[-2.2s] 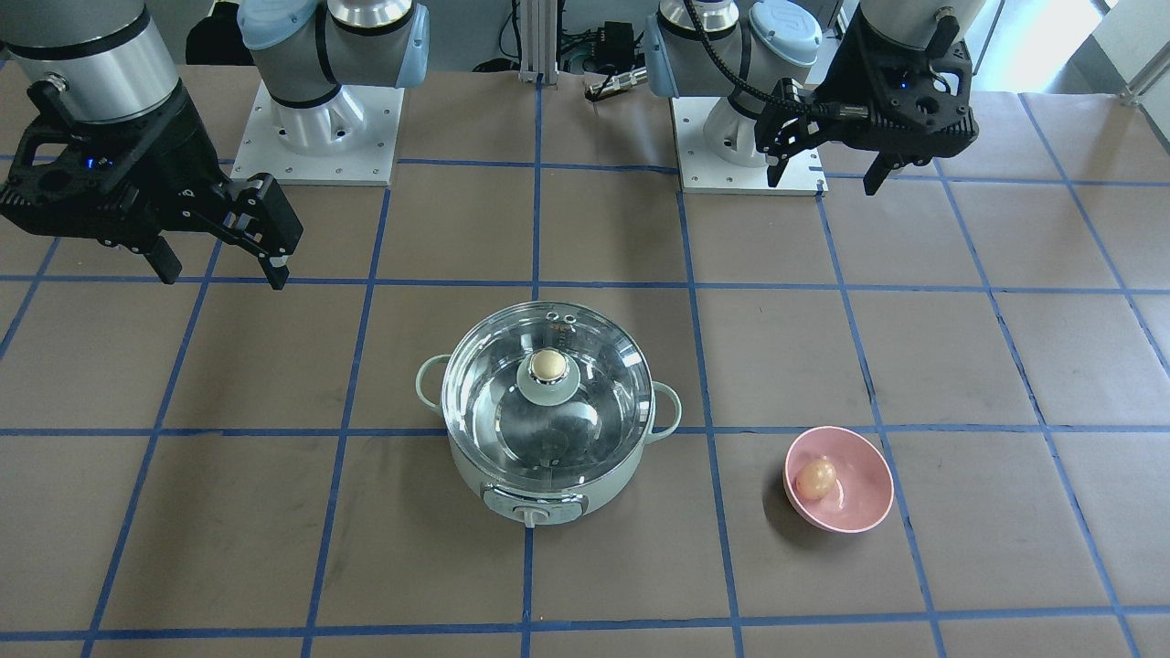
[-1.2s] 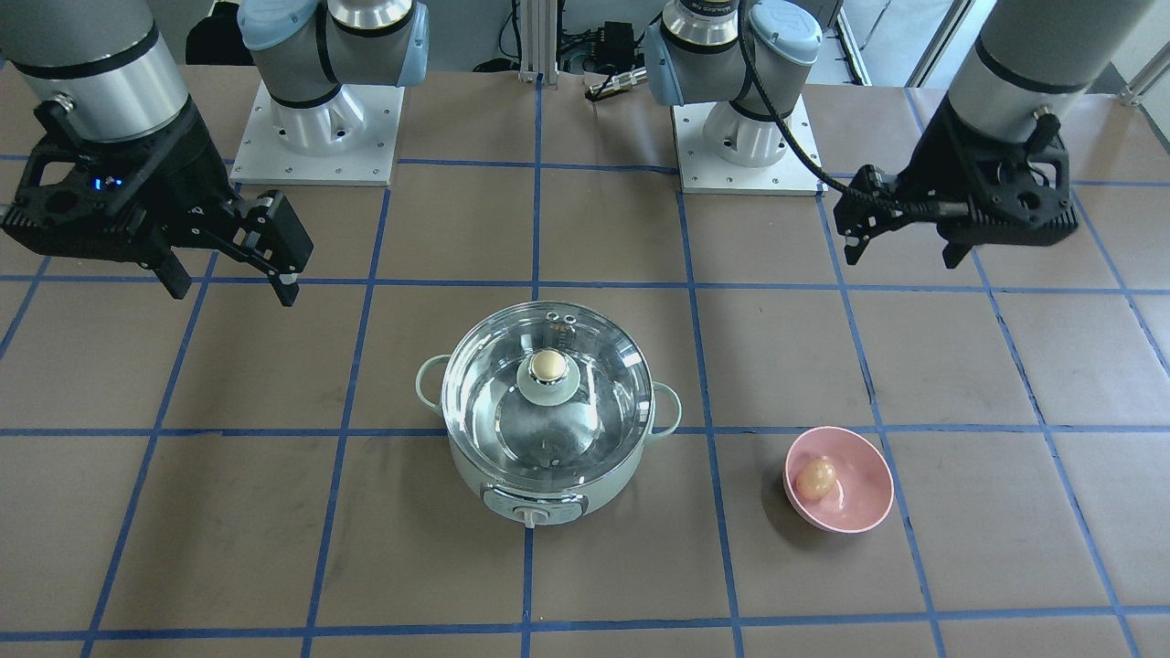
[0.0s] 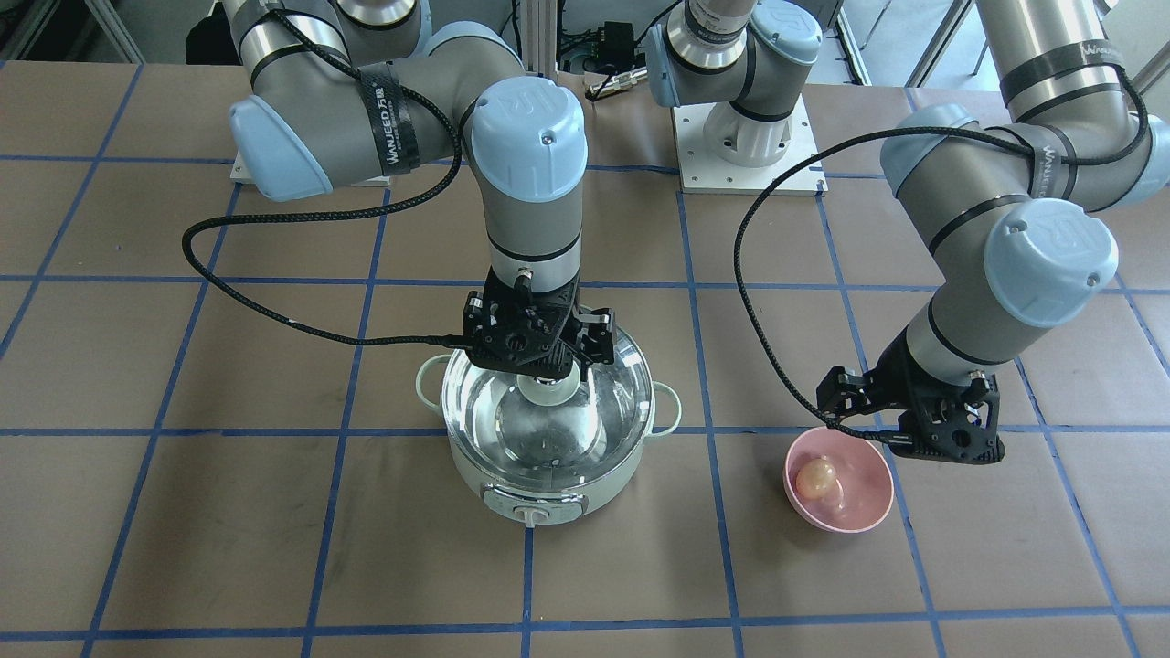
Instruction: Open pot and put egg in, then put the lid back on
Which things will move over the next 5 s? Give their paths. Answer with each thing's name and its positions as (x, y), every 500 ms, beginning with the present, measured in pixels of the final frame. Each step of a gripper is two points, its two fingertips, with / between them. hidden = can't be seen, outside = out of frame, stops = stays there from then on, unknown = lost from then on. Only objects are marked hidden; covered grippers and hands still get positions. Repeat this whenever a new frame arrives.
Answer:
glass pot lid with knob: (548, 387) (548, 387) (548, 387) (504, 360) (422, 310) (340, 259) (321, 250) stops
brown egg: (815, 477) (818, 478) (820, 479) hidden hidden hidden hidden (830, 483) (841, 472) (800, 432) (726, 375)
robot's left gripper: (896, 428)/(830, 422) (892, 459)/(826, 451) (881, 478)/(818, 470) (871, 483)/(811, 478) (865, 488)/(806, 484) (858, 489)/(804, 485) (851, 484)/(802, 480) (840, 482)/(809, 480) (848, 477)/(817, 476) (871, 431)/(836, 430) (754, 374)/(715, 374)
robot's right gripper: (580, 376)/(503, 364) (577, 380)/(509, 370) (564, 382)/(524, 376) (565, 371)/(522, 366) (511, 300)/(464, 293) (358, 237)/(306, 229) (334, 227)/(282, 220) stops

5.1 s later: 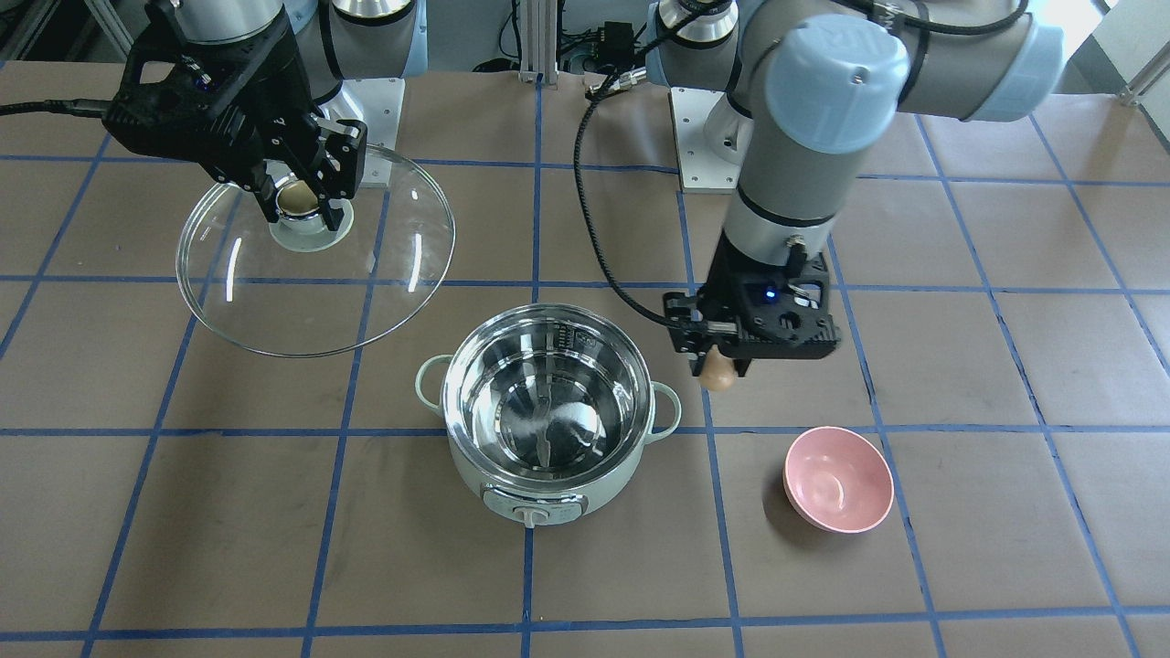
glass pot lid with knob: (316, 250) (316, 250) (319, 253) (330, 262) (341, 270) (392, 296) (473, 336) (547, 372) (547, 376) (547, 381) (548, 386)
brown egg: (718, 369) (624, 371) (555, 383) (554, 418) (553, 453) (550, 468) stops
robot's left gripper: (734, 369)/(695, 369) (594, 355)/(556, 352) (572, 377)/(537, 374) (601, 376)/(527, 369) (722, 336)/(636, 332) (807, 258)/(718, 256) (803, 227)/(715, 225) (775, 226)/(689, 218) (785, 225)/(698, 218) (831, 237)/(744, 233) (830, 233)/(744, 229)
robot's right gripper: (335, 227)/(283, 220) (335, 227)/(283, 220) (334, 227)/(282, 220) (334, 228)/(281, 221) (343, 235)/(290, 229) (433, 280)/(384, 274) (538, 320)/(493, 314) (566, 356)/(523, 350) (565, 364)/(523, 358) (568, 376)/(527, 370) (569, 378)/(527, 373)

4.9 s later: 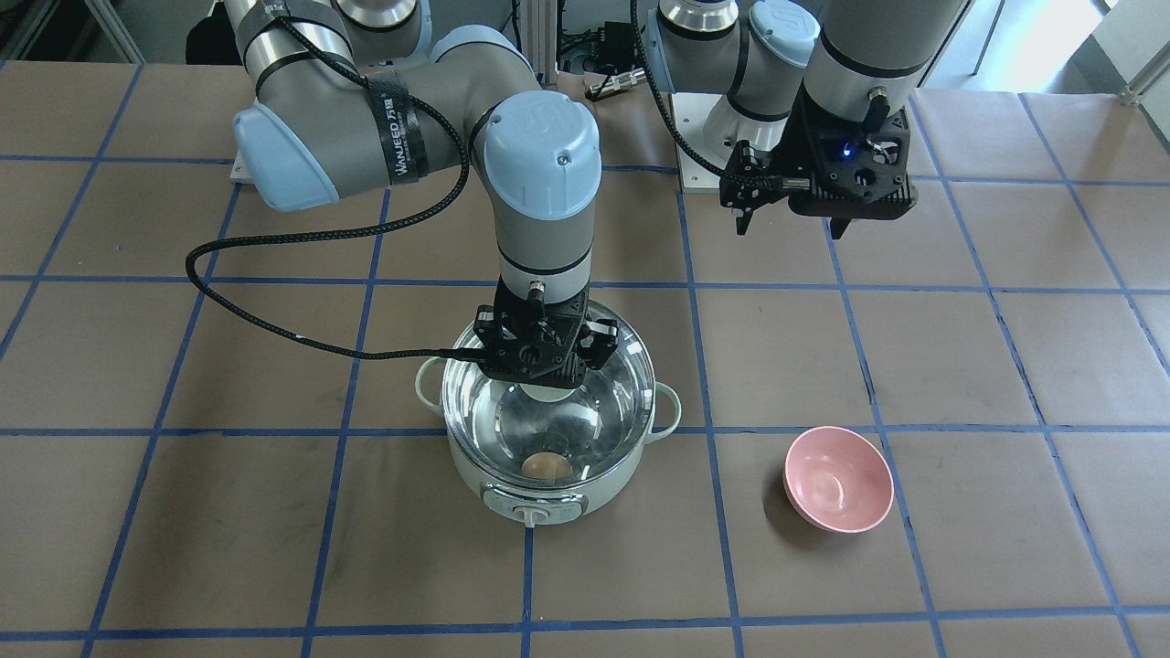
robot's right gripper: (569, 378)/(527, 373) (568, 380)/(527, 375) (570, 384)/(529, 379) (571, 385)/(529, 381) (580, 383)/(520, 378) (586, 362)/(504, 354) (487, 281)/(396, 268) (391, 250)/(294, 240) (390, 247)/(293, 239) stops

